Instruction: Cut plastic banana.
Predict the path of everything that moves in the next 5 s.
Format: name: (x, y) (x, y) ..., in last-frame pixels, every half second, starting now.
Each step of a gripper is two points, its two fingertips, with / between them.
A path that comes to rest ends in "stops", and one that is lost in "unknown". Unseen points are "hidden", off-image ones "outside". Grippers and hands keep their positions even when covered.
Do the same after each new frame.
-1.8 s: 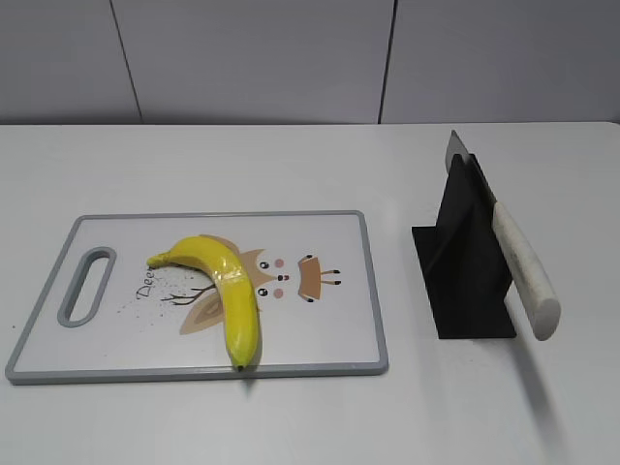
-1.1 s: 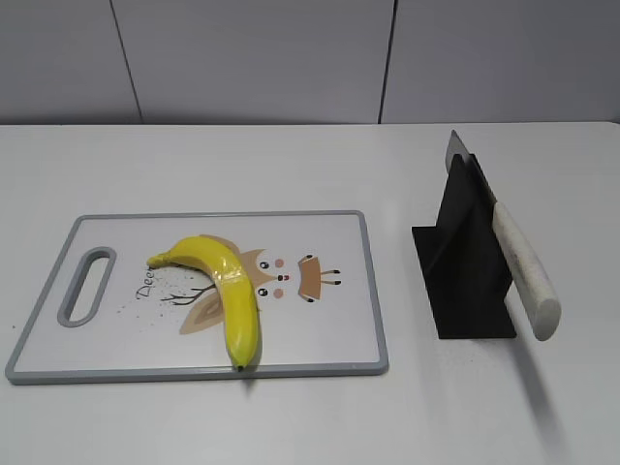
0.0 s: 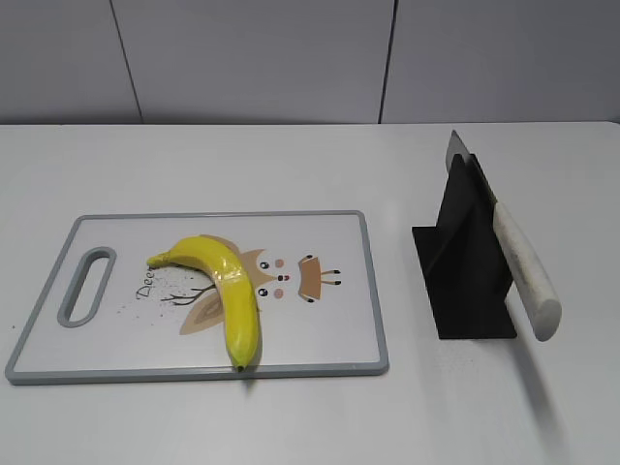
white-handled kitchen knife: (503, 235) (503, 235) (503, 235) (503, 235) (503, 235) (503, 235) (503, 235) (512, 219) (526, 186) (519, 94) (446, 58)
robot's right gripper: outside outside outside outside (506, 253)/(576, 253) (479, 298)/(544, 297) (494, 302)/(516, 303) (497, 285)/(520, 287) (527, 228)/(551, 230) (519, 136)/(543, 139) (474, 108)/(489, 98)

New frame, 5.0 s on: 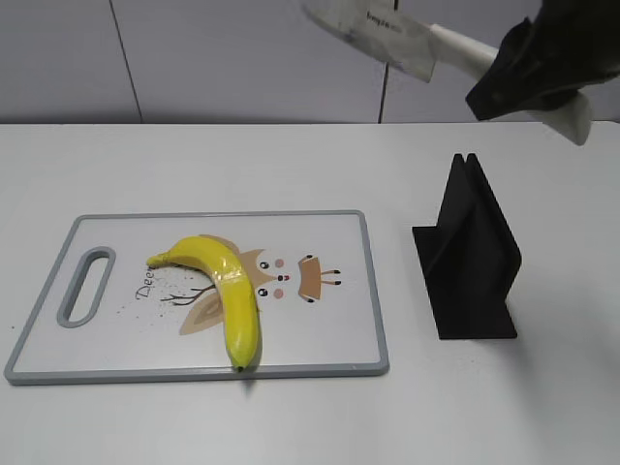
white-handled kitchen knife: (446, 58) (359, 107) (283, 137) (253, 147) (256, 171) (263, 209) (269, 246) (271, 235) (268, 197) (265, 178) (274, 182)
robot's left gripper: outside outside (64, 51)/(65, 119) (132, 140)/(122, 191) (140, 183)/(140, 183) (169, 238)/(169, 238) (185, 297)/(185, 297) (187, 291)/(187, 291) (158, 215)/(158, 215) (155, 202)/(155, 208) (171, 141)/(180, 202)
robot's right gripper: (474, 108)/(489, 98) (414, 143)/(420, 128) (367, 155)/(367, 142) (347, 159)/(344, 145) (340, 166)/(338, 153) (348, 208)/(346, 196) (349, 264)/(347, 253) (352, 260)/(350, 248) (354, 191)/(352, 177) (354, 187)/(352, 174) (355, 185)/(354, 172)

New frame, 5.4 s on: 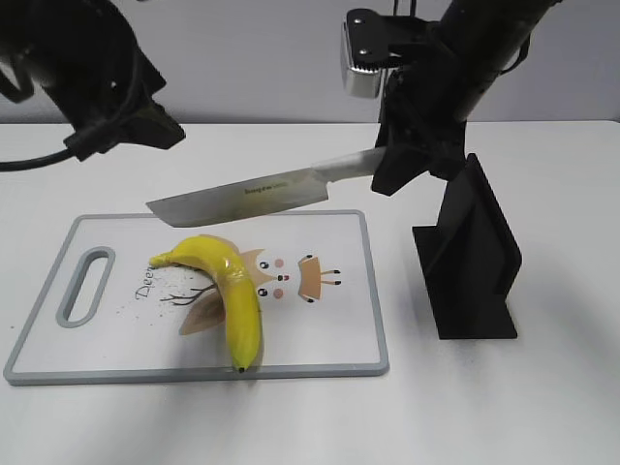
white-handled kitchen knife: (285, 189) (311, 177) (367, 149) (413, 144) (460, 140) (491, 145) (517, 154) (542, 163) (525, 190) (511, 218) (507, 230)
robot's left gripper: (160, 88)/(173, 153) outside/(60, 47) outside outside outside stops
robot's right gripper: (375, 189)/(374, 176) (380, 192)/(382, 181) (382, 149)/(395, 144) (418, 134)/(436, 134) (471, 168)/(491, 169) (510, 186)/(532, 187) (562, 165)/(586, 168) (544, 202)/(567, 205) (519, 230)/(541, 232) (514, 259)/(536, 261) (494, 271)/(564, 276)

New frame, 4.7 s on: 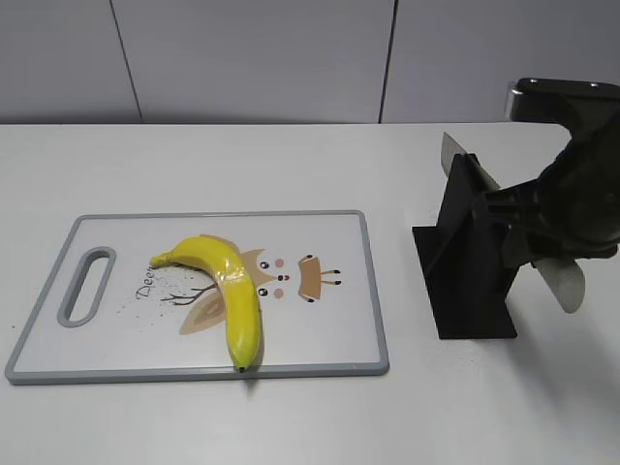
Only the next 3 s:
white-handled kitchen knife: (511, 221) (504, 237) stops
robot's right gripper: (513, 263)/(535, 265) (495, 275)/(569, 279) (525, 223)/(593, 214) outside outside outside outside

